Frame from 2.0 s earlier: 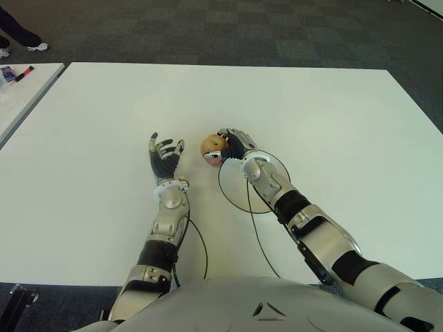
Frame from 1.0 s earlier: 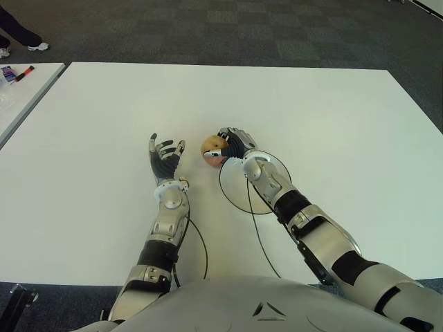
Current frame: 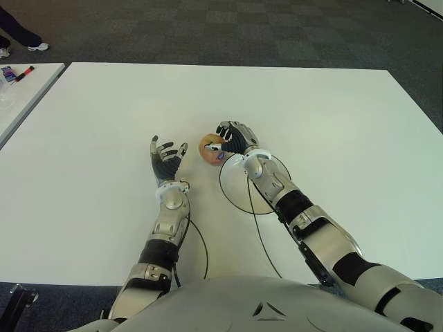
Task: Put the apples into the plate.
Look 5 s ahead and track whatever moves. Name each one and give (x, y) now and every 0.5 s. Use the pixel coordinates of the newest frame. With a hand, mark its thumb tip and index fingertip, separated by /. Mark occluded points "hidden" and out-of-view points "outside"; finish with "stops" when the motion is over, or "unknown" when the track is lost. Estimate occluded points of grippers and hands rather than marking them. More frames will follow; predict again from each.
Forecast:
left robot hand: (185, 145)/(156, 137) (185, 144)/(156, 136) (186, 142)/(157, 135) (186, 141)/(158, 133) (187, 141)/(158, 133) (186, 140)/(158, 132) (186, 138)/(157, 130) (185, 136)/(156, 127) (185, 137)/(156, 128) (187, 141)/(158, 132) (186, 142)/(158, 133)
right robot hand: (206, 147)/(217, 130) (206, 140)/(217, 123) (206, 137)/(217, 119) (207, 136)/(217, 116) (206, 140)/(215, 115) (206, 147)/(214, 118) (208, 152)/(215, 124) (209, 157)/(217, 130) (210, 160)/(217, 133) stops

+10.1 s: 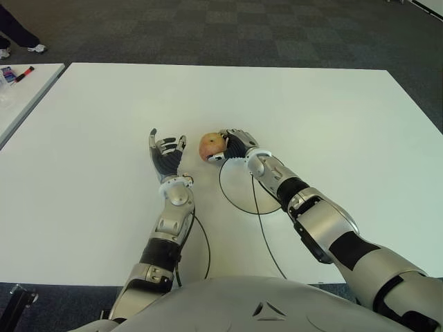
red-yellow apple: (213, 147) (213, 147) (213, 147) (213, 147) (214, 147) (214, 147) (216, 146) (221, 143) (224, 136) (224, 130) (224, 128)
left robot hand: (183, 137)/(154, 130) (184, 137)/(153, 130) (183, 138)/(153, 131) (183, 138)/(153, 131) (183, 138)/(153, 131) (184, 138)/(154, 132) (183, 141)/(153, 135) (179, 142)/(150, 138) (180, 139)/(151, 134) stops
right robot hand: (209, 159)/(221, 132) (209, 159)/(221, 132) (209, 159)/(221, 132) (209, 159)/(221, 132) (210, 158)/(221, 132) (210, 158)/(222, 132) (212, 158)/(224, 131) (219, 156)/(228, 128) (223, 151)/(230, 120) (221, 145)/(229, 114) (222, 142)/(229, 112)

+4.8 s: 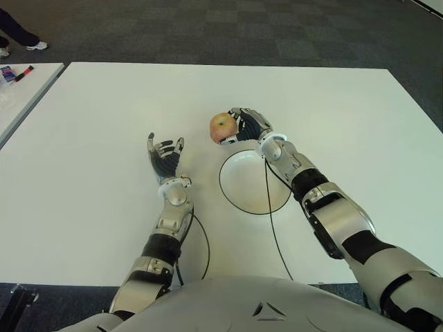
red-yellow apple: (224, 128) (225, 127) (226, 127) (230, 130) (236, 133) (243, 141) (243, 142) (243, 144) (249, 151) (255, 158) (257, 158)
right robot hand: (221, 142)/(229, 112) (223, 142)/(230, 111) (225, 142)/(231, 111) (229, 145)/(236, 113) (235, 149)/(242, 117) (243, 156)/(249, 124) (243, 157)/(248, 126) (243, 158)/(248, 127) (249, 163)/(254, 133) (255, 169)/(260, 140) (259, 169)/(264, 141)

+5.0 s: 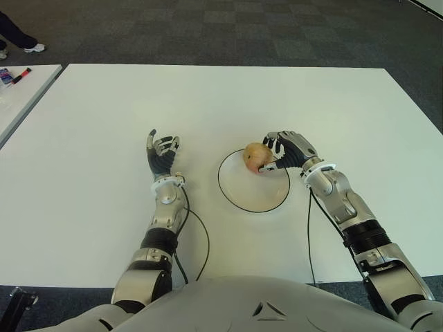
red-yellow apple: (258, 158) (257, 158) (255, 159) (252, 159) (249, 160) (244, 160) stops
right robot hand: (260, 169)/(264, 141) (257, 170)/(265, 142) (255, 171)/(263, 142) (254, 172)/(258, 142) (252, 173)/(253, 142) (250, 172)/(252, 138) (250, 173)/(251, 138) (249, 173)/(250, 138) (248, 171)/(249, 136) (250, 160)/(249, 127) (252, 157)/(247, 125)

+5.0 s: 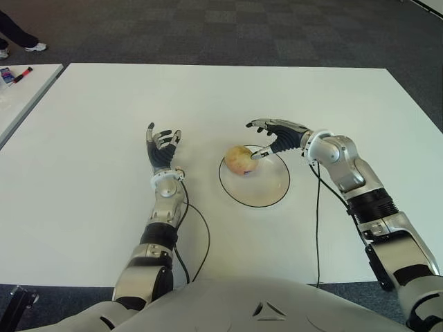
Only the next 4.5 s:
left robot hand: (179, 131)/(152, 124) (179, 132)/(152, 124) (179, 133)/(153, 126) (179, 133)/(154, 127) (175, 132)/(151, 124) (172, 131)/(148, 122) (170, 131)/(145, 121) (166, 131)/(142, 120) (164, 131)/(139, 120) (163, 131)/(138, 119)
right robot hand: (252, 157)/(247, 125) (253, 154)/(246, 122) (248, 144)/(245, 113) (244, 135)/(244, 104) (248, 127)/(257, 97) (252, 119)/(269, 91) (260, 118)/(281, 95) (268, 123)/(289, 105) (278, 129)/(298, 116) (287, 133)/(305, 124)

